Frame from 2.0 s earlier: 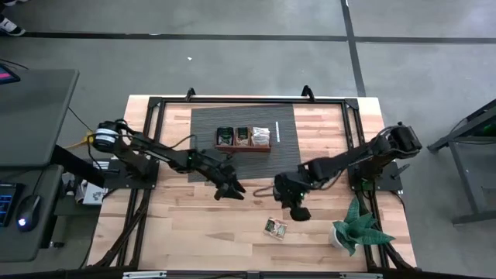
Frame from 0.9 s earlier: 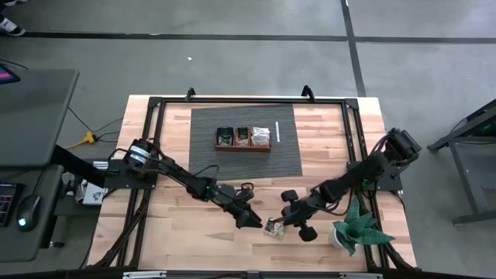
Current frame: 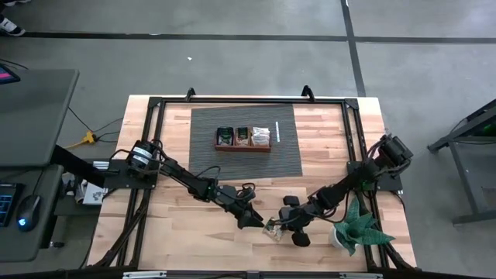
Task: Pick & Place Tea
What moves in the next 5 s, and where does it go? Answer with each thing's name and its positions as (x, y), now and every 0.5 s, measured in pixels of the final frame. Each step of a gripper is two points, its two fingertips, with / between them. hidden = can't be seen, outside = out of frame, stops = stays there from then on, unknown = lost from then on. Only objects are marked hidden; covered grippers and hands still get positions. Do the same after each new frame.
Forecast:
tea bag packet: (274, 229) (270, 229) (269, 227) (268, 226) (268, 225) (268, 225) (267, 225) (266, 227) (265, 229) (254, 198) (249, 157)
robot's left gripper: (263, 222)/(264, 227) (258, 220)/(262, 225) (254, 222)/(260, 226) (254, 213)/(261, 220) (253, 213)/(260, 220) (253, 218)/(260, 224) (254, 225)/(261, 231) (254, 230)/(255, 230) (253, 230)/(253, 230) (250, 201)/(250, 201) (241, 159)/(241, 159)
robot's right gripper: (282, 230)/(282, 230) (277, 227)/(277, 227) (275, 224)/(275, 224) (275, 224)/(275, 224) (275, 224)/(275, 224) (273, 223)/(273, 223) (272, 222)/(272, 222) (272, 222)/(272, 222) (272, 225)/(272, 223) (281, 197)/(281, 194) (282, 168)/(282, 166)

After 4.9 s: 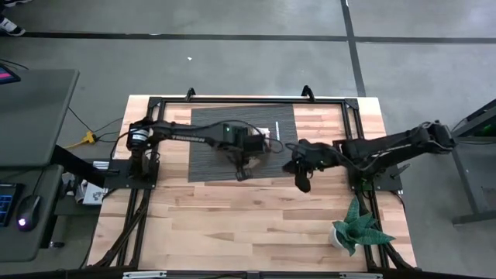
tea bag packet: (250, 161) (243, 140) (243, 137) stops
robot's left gripper: (243, 164)/(243, 164) (235, 141)/(235, 141) (234, 135)/(234, 135) (237, 136)/(237, 136) (238, 133)/(238, 139) (242, 123)/(244, 130) (229, 123)/(231, 127) (205, 127)/(207, 130) (201, 131)/(201, 133) (198, 132)/(199, 134) (204, 148)/(205, 152)
robot's right gripper: (282, 171)/(282, 169) (280, 160)/(281, 158) (279, 156)/(280, 155) (279, 156)/(280, 155) (281, 157)/(282, 156) (290, 154)/(290, 154) (338, 129)/(338, 129) (345, 129)/(345, 129) (320, 138)/(320, 138) (316, 141)/(316, 141) (314, 144)/(314, 143)

